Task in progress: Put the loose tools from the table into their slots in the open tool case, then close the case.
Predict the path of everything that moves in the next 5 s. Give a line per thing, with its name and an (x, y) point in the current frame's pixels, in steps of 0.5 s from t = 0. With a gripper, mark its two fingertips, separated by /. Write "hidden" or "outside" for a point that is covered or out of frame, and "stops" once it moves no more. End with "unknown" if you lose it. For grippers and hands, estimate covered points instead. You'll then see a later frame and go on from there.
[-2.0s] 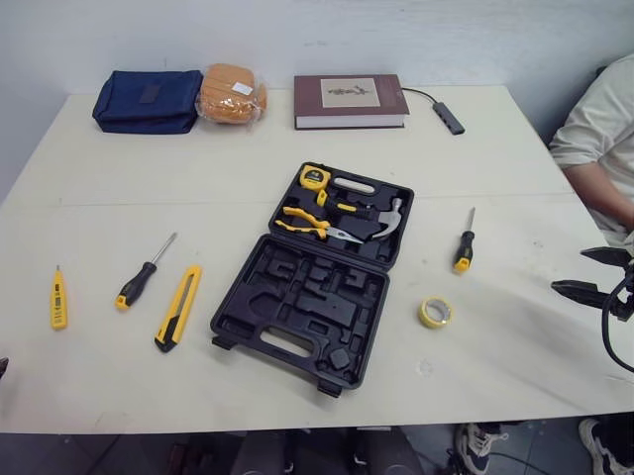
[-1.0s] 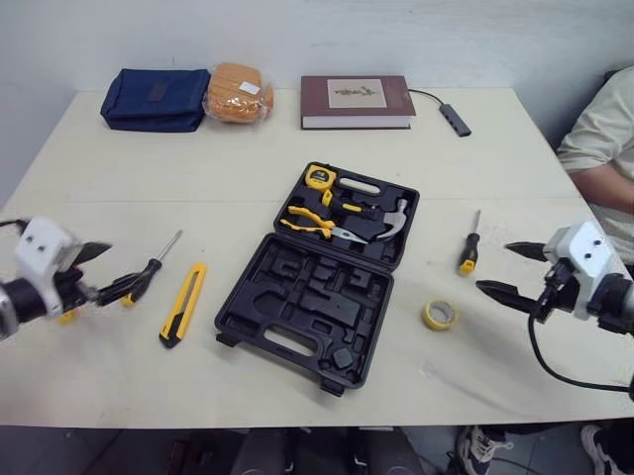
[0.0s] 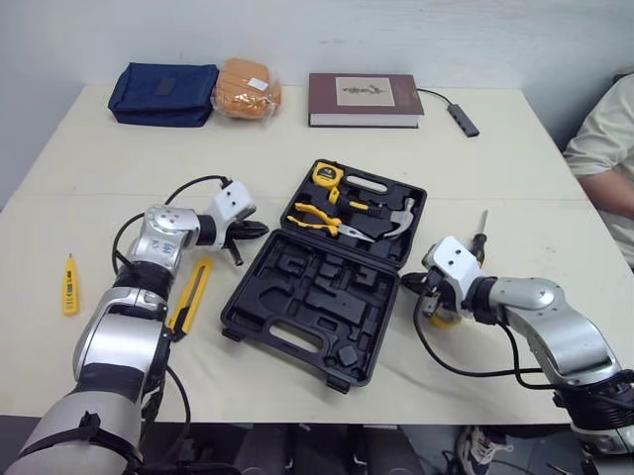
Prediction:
black plastic tool case: (326, 272) (331, 271) (329, 286) (327, 301) (323, 308) (325, 309) (324, 310) (327, 310) (329, 311) (326, 310) (334, 309)
black and yellow flathead screwdriver: hidden hidden hidden (144, 275) (138, 279) (141, 277) (139, 279) (142, 279) (143, 278) (143, 278) (176, 267)
black and yellow Phillips screwdriver: (478, 247) (483, 249) (475, 247) (466, 244) (459, 243) (463, 247) (460, 247) (465, 247) (467, 247) (464, 247) hidden
yellow voltage tester pen: (70, 288) (77, 282) (68, 289) (59, 297) (54, 303) (58, 301) (57, 303) (59, 302) hidden (57, 300) (69, 292)
yellow utility knife: (189, 300) (195, 296) (188, 300) (180, 305) (175, 310) (179, 308) (177, 310) (180, 310) (181, 310) (179, 310) (187, 304)
left gripper: (266, 227)/(269, 231) (280, 226)/(282, 231) (271, 248)/(272, 253) (262, 270)/(262, 276) (252, 283)/(252, 290) (177, 297)/(186, 309) outside outside (117, 289)/(158, 302) (135, 282)/(157, 290) (176, 265)/(187, 277)
right gripper: (402, 276)/(400, 281) (403, 273)/(402, 279) (398, 273)/(397, 279) (392, 272)/(392, 278) (382, 273)/(383, 279) (441, 258)/(439, 267) (572, 258)/(541, 282) (534, 247)/(508, 285) (380, 218)/(380, 278) (342, 212)/(345, 276) (375, 231)/(373, 289)

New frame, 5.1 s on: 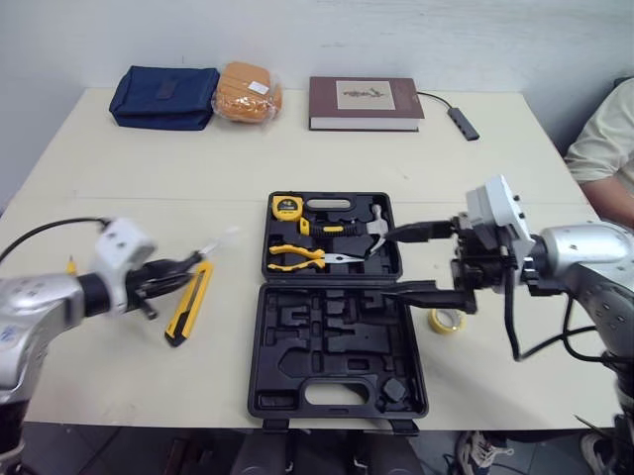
black and yellow flathead screwdriver: (184, 264) (288, 281) (310, 292) (314, 295) (313, 296) (313, 297) (313, 297) (312, 298) (309, 300) (307, 302) (305, 303)
left gripper: (185, 261)/(194, 274) (281, 276)/(280, 292) (302, 287)/(300, 300) (304, 286)/(303, 305) (303, 279)/(304, 314) (306, 279)/(306, 312) (313, 290)/(312, 296) (315, 292)/(314, 298) (312, 295)/(311, 301) (309, 297)/(308, 303) (196, 311)/(199, 324)
right gripper: (383, 236)/(380, 292) (416, 266)/(410, 317) (422, 274)/(411, 324) (420, 273)/(408, 323) (415, 274)/(403, 324) (412, 274)/(400, 325) (412, 275)/(401, 326) (413, 277)/(402, 326) (415, 279)/(404, 326) (418, 281)/(406, 326) (483, 277)/(462, 316)

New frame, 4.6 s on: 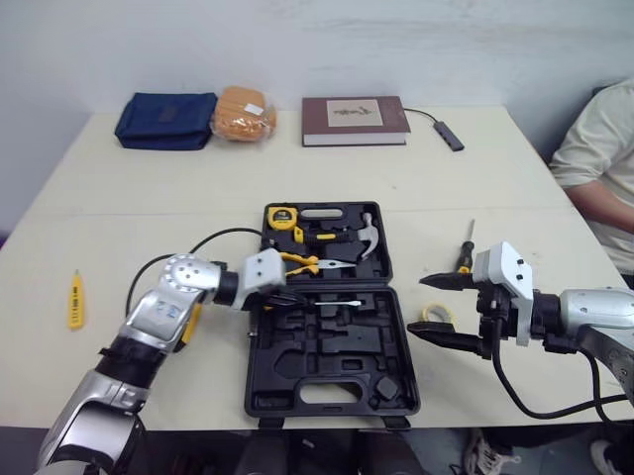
black and yellow Phillips screwdriver: (466, 254) (468, 253) (471, 251) (472, 250) (473, 249) (471, 247) (423, 220) (353, 302) (351, 316) (346, 316) (344, 315)
yellow voltage tester pen: (76, 302) (71, 301) (65, 301) hidden hidden hidden hidden hidden hidden hidden (54, 302)
yellow utility knife: (190, 312) (187, 311) (184, 311) (184, 309) (185, 308) (180, 310) (173, 315) stops
left gripper: (308, 298)/(307, 304) (168, 314)/(172, 329) (28, 330)/(36, 355) (133, 278)/(143, 321) (299, 208)/(311, 271) (337, 193)/(343, 254) (297, 244)/(303, 301) (255, 289)/(257, 347) (262, 292)/(263, 350) (266, 293)/(266, 348) (271, 292)/(271, 347)
right gripper: (418, 281)/(406, 327) (499, 276)/(476, 313) (580, 270)/(547, 300) (543, 259)/(508, 278) (477, 247)/(443, 255) (477, 248)/(460, 255) (438, 229)/(420, 241) (367, 295)/(364, 319) (365, 307)/(362, 331) (357, 296)/(353, 340) (340, 284)/(336, 320)

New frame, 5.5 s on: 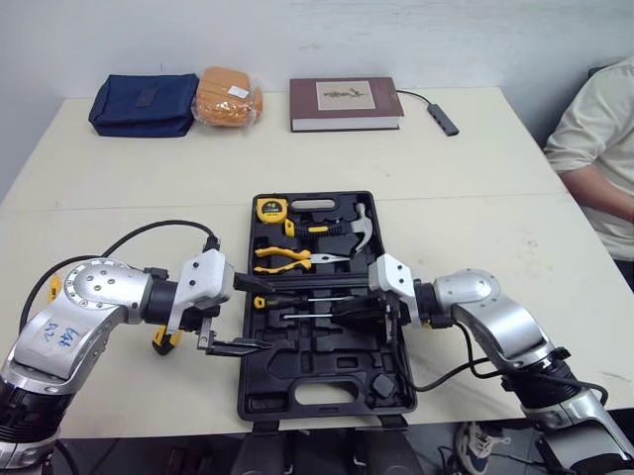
yellow voltage tester pen: (54, 302) (59, 301) (57, 302) (57, 302) (59, 302) (61, 298) (65, 296) (68, 294) (72, 292) (225, 293) (297, 326)
left gripper: (275, 290)/(275, 345) (278, 288)/(279, 344) (191, 303)/(214, 336) (83, 316)/(118, 336) (0, 322)/(31, 343) (20, 312)/(71, 311) (36, 308)/(74, 306) (52, 303)/(77, 302) (62, 301)/(80, 300) (207, 296)/(214, 309) (281, 319)/(282, 335)
right gripper: (332, 310)/(331, 318) (333, 310)/(332, 318) (405, 282)/(396, 305) (478, 259)/(462, 292) (523, 251)/(500, 285) (348, 229)/(355, 293) (338, 231)/(346, 296) (328, 232)/(337, 298) (326, 234)/(336, 299) (368, 272)/(374, 335) (385, 301)/(391, 362)

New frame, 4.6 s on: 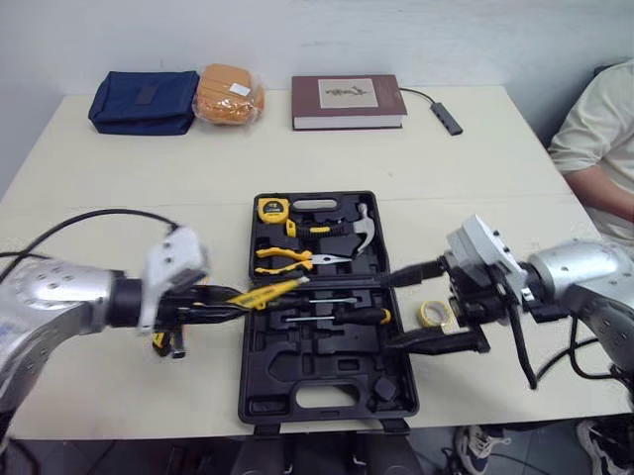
black and yellow flathead screwdriver: (297, 302) (306, 300) stops
yellow voltage tester pen: (263, 294) (305, 333) (306, 332) (302, 331) stops
yellow utility knife: (176, 313) (185, 305) stops
left gripper: (244, 294)/(248, 311) (290, 326)/(290, 341) (295, 325)/(294, 340) (300, 310)/(301, 341) (316, 320)/(315, 325) (311, 324)/(310, 330) (281, 326)/(285, 333) (149, 317)/(177, 325) (18, 308)/(69, 318) (71, 307)/(113, 315) (125, 306)/(156, 312)
right gripper: (378, 281)/(383, 344) (386, 306)/(392, 366) (388, 309)/(386, 367) (386, 311)/(386, 369) (379, 305)/(379, 364) (379, 304)/(379, 364) (399, 301)/(396, 357) (503, 286)/(482, 328) (606, 271)/(569, 298) (522, 267)/(499, 306) (437, 262)/(429, 314)

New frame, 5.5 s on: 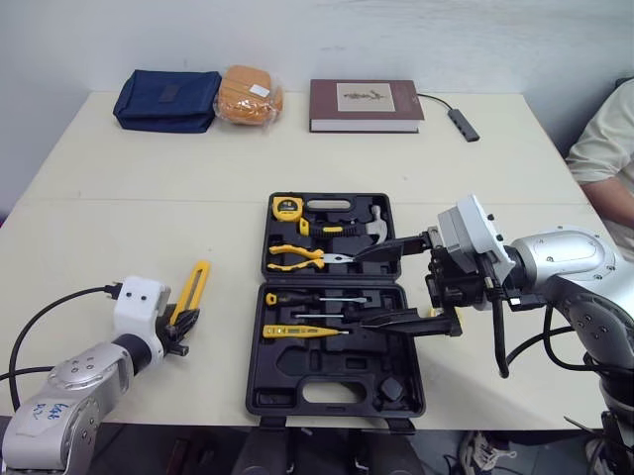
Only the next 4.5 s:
yellow utility knife: (188, 303) (262, 326) (323, 348) (331, 360) stops
left gripper: (178, 305)/(199, 310) (250, 321)/(259, 338) (310, 336)/(309, 363) (318, 347)/(318, 373) (325, 331)/(321, 382) (335, 351)/(334, 367) (336, 363)/(335, 370) (262, 325)/(273, 342) (169, 275)/(196, 304) (172, 264)/(197, 297)
right gripper: (353, 257)/(360, 323) (376, 292)/(384, 357) (396, 323)/(404, 387) (405, 332)/(408, 394) (408, 331)/(411, 394) (401, 330)/(404, 392) (398, 328)/(400, 389) (459, 316)/(449, 367) (537, 301)/(511, 339) (552, 292)/(527, 335)

